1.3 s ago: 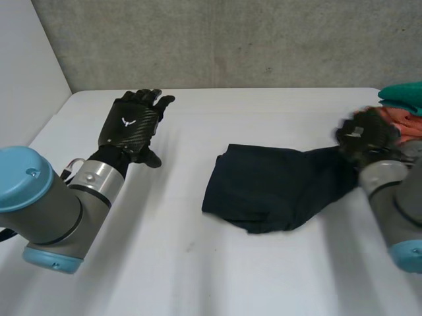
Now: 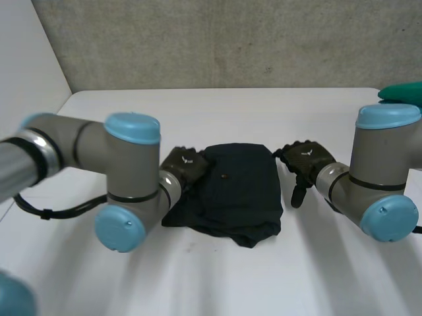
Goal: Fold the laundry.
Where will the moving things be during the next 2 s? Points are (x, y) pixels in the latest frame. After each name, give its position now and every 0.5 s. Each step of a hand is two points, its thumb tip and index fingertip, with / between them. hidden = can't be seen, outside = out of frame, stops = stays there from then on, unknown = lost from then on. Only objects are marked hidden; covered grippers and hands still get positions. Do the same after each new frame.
black garment: (228, 194) (223, 183) (219, 173) (311, 72) (388, 60)
left robot hand: (204, 187)/(212, 158) (213, 189)/(237, 139) (221, 191)/(263, 121) (221, 151)/(264, 58) (224, 158)/(263, 68)
right robot hand: (295, 205)/(275, 155) (267, 187)/(257, 147) (239, 169)/(238, 140) outside outside

